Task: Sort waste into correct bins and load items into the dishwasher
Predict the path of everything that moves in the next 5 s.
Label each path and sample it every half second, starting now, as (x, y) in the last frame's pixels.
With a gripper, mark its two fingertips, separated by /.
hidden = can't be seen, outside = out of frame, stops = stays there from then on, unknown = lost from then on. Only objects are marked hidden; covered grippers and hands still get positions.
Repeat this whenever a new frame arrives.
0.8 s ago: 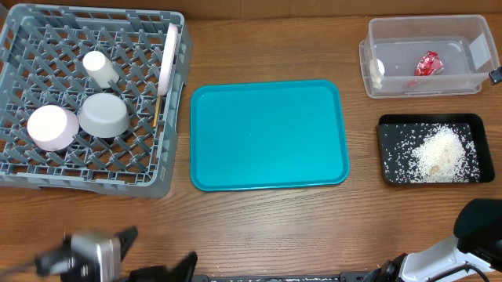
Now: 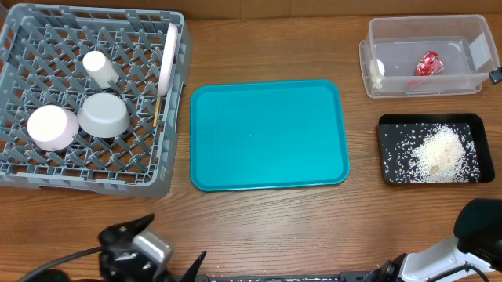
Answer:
robot's left gripper: (154, 218)/(202, 253) (162, 171)/(206, 199) (144, 160)/(187, 166) (137, 166)/(178, 165) stops
robot's right gripper: (495, 85)/outside (495, 85)/outside (495, 85)/outside (495, 85)/outside (495, 85)/outside (495, 85)/outside outside outside (408, 157)/(444, 167) (365, 158)/(394, 154) (357, 161)/(394, 155)

